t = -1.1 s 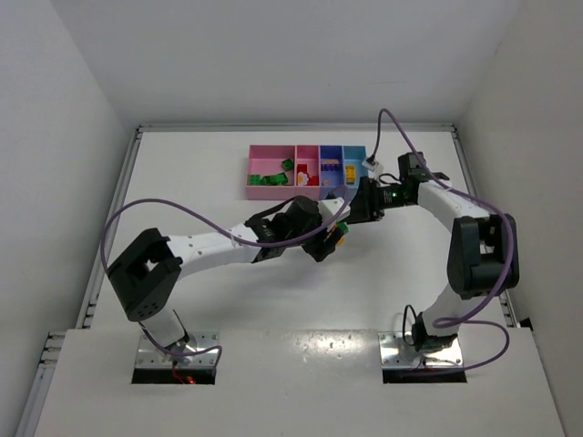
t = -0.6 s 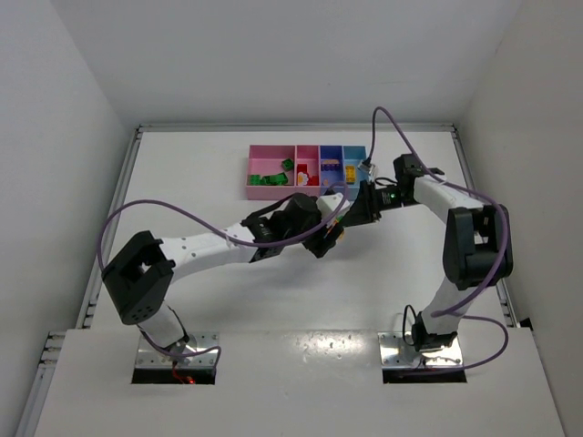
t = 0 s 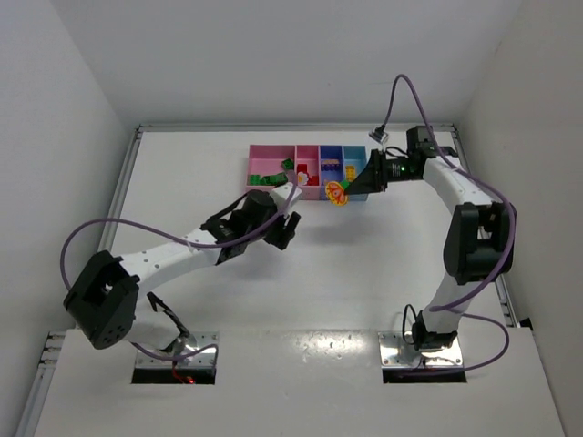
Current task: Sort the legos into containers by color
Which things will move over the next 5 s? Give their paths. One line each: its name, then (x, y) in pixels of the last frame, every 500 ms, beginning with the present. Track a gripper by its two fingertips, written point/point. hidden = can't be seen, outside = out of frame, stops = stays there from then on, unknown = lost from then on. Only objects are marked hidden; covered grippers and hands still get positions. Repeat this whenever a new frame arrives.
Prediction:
small green lego brick: (344, 185) (345, 170) (366, 166) (383, 169) (384, 170) (377, 166) (371, 166) (363, 170) (379, 156) (396, 154) (409, 165)
yellow rounded lego with orange pattern: (336, 193) (337, 177) (358, 172) (375, 174) (376, 175) (367, 172) (360, 171) (353, 177) (347, 192) (348, 188) (356, 170)
robot's left gripper: (277, 220)/(294, 233) (253, 186)/(274, 190) (306, 151)/(324, 156) (330, 157)/(347, 162) (326, 159)/(348, 167) (338, 165)/(346, 171) (349, 178)/(349, 184) (350, 171)/(352, 176) (345, 190)/(346, 191) (356, 147)/(363, 150) (353, 162)/(361, 166)
robot's right gripper: (344, 192)/(345, 193) (341, 175)/(344, 175) (368, 167)/(373, 166) (383, 177)/(389, 176) (383, 175)/(389, 175) (374, 172)/(377, 173) (371, 170)/(372, 171) (360, 176)/(360, 176) (374, 162)/(375, 162) (393, 164)/(398, 164) (406, 170)/(412, 170)

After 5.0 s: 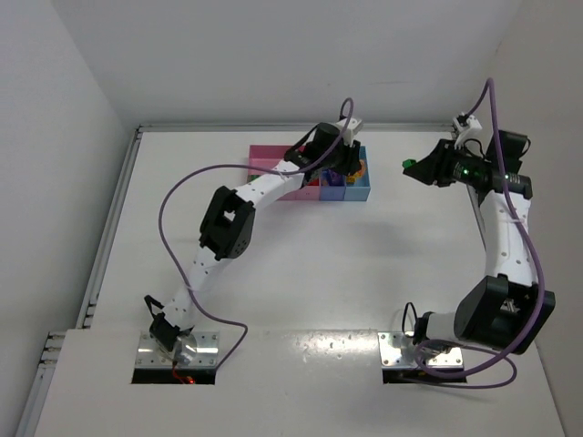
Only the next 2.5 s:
small green lego brick: (409, 165) (400, 168) (322, 146) (293, 149) (283, 157) (275, 162)
yellow rounded lego with orange pattern: (356, 169) (355, 180) stops
robot's left gripper: (353, 162)/(361, 166) (341, 139)/(366, 152) (196, 72)/(232, 72) (171, 138)/(205, 137) (178, 153)/(211, 151) (217, 170)/(247, 172)
robot's right gripper: (406, 170)/(412, 170) (396, 175)/(403, 174) (319, 151)/(325, 149) (281, 163)/(287, 161) (272, 167)/(289, 160) (359, 145)/(384, 137)

